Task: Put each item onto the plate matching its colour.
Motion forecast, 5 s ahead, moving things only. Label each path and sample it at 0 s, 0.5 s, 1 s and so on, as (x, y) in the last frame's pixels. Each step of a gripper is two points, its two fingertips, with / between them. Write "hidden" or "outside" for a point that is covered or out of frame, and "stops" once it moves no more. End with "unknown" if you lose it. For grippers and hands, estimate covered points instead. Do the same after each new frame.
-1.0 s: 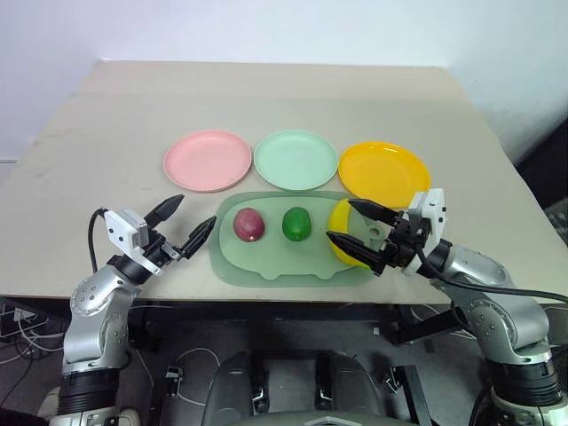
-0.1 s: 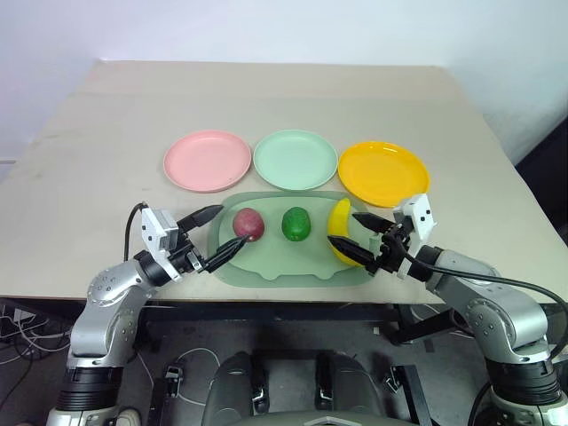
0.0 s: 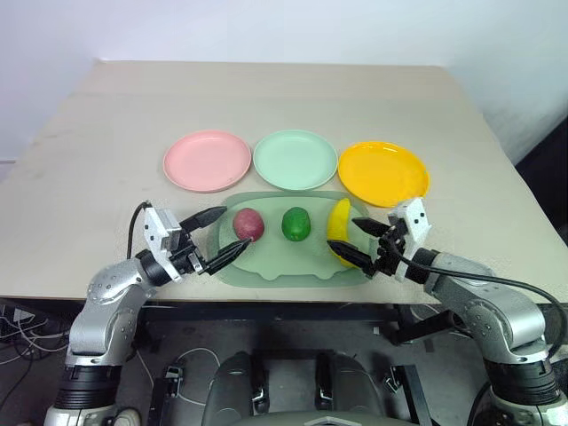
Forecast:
yellow banana: (340, 233) (340, 233) (357, 199) (374, 165) (370, 169) (368, 172) stops
green lime: (296, 224) (296, 224) (294, 224) (292, 224) (289, 224) (288, 224) (288, 224) (286, 223) (281, 203) (277, 168) (276, 170)
red round fruit: (248, 225) (248, 225) (246, 225) (244, 225) (240, 225) stops
left gripper: (227, 208)/(251, 239) (231, 205)/(250, 239) (230, 200)/(251, 234) (228, 195)/(251, 229) (225, 195)/(248, 227) (220, 196)/(245, 227) (216, 195)/(241, 226) (215, 194)/(240, 225) (210, 193)/(236, 223) (204, 192)/(232, 221) (203, 186)/(232, 215)
right gripper: (327, 241)/(351, 219) (324, 246)/(350, 229) (342, 212)/(365, 192) (359, 177)/(380, 155) (354, 175)/(379, 149) (324, 184)/(352, 170) (278, 208)/(306, 201) (269, 222)/(296, 212) (269, 201)/(289, 192) (266, 166)/(286, 157) (255, 162)/(281, 149)

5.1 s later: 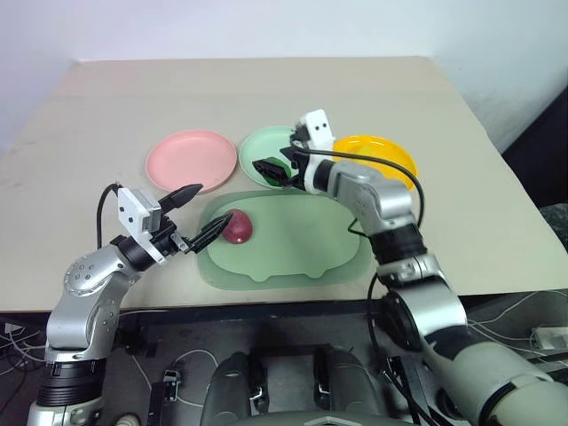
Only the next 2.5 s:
red round fruit: (236, 226) (240, 225) (242, 224) (231, 212) (199, 177) (198, 173)
left gripper: (203, 185)/(233, 213) (211, 191)/(242, 214) (230, 206)/(255, 230) (219, 200)/(248, 218) (185, 169)/(217, 179) (186, 165)/(216, 173)
right gripper: (252, 162)/(280, 149) (275, 219)/(299, 193) (294, 233)/(317, 209) (301, 233)/(327, 210) stops

